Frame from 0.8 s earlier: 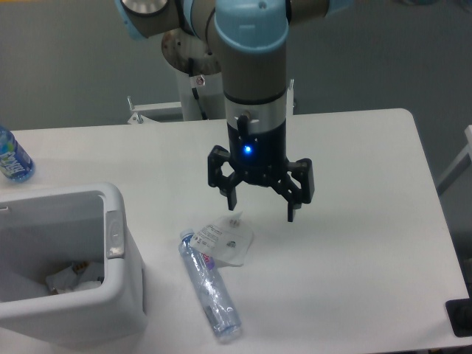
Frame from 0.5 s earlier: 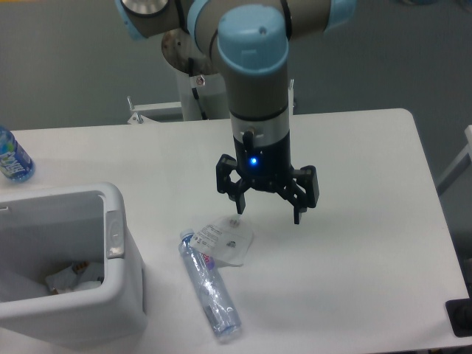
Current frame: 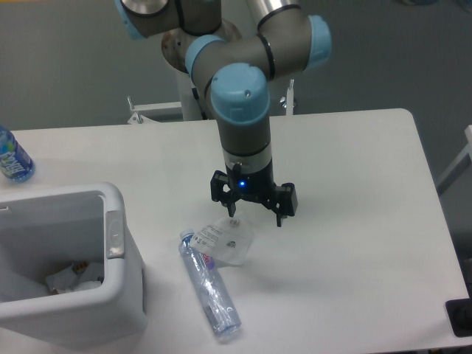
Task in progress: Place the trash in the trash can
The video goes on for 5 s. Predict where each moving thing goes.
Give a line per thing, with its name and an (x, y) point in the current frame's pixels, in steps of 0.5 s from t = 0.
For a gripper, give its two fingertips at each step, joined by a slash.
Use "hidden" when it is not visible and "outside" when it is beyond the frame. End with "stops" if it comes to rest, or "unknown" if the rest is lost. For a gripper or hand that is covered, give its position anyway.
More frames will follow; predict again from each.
white plastic wrapper: (225, 240) (225, 240) (226, 242) (233, 240) (229, 231) (163, 222) (68, 225) (53, 253) (83, 273) stops
black two-finger gripper: (232, 216)/(280, 226) (217, 220)/(252, 236) (216, 228)/(234, 240) (231, 226)/(236, 229) (231, 215)/(237, 217) (172, 200)/(179, 203) (70, 195)/(83, 200) (15, 206)/(60, 222) (78, 240)/(146, 253) (181, 301)/(236, 295) (207, 324)/(255, 315)

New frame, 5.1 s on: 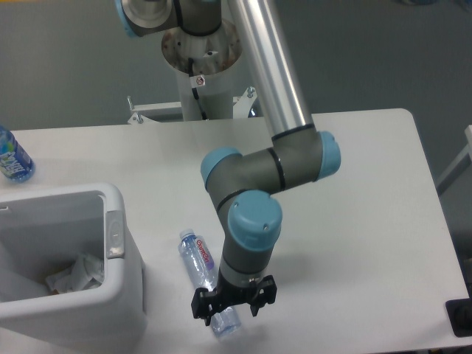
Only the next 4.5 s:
clear plastic bottle: (210, 286) (210, 286) (209, 286) (217, 286) (239, 288) (229, 279) (109, 259) (63, 265) (42, 275) (42, 275)
black two-finger gripper: (207, 325)/(254, 316) (204, 328)/(249, 319) (209, 327)/(240, 321) (216, 327)/(244, 321) (233, 327)/(269, 320) (216, 314)/(262, 311) (71, 286)/(126, 295) (22, 281)/(73, 295) (16, 273)/(83, 291) (146, 265)/(218, 267)

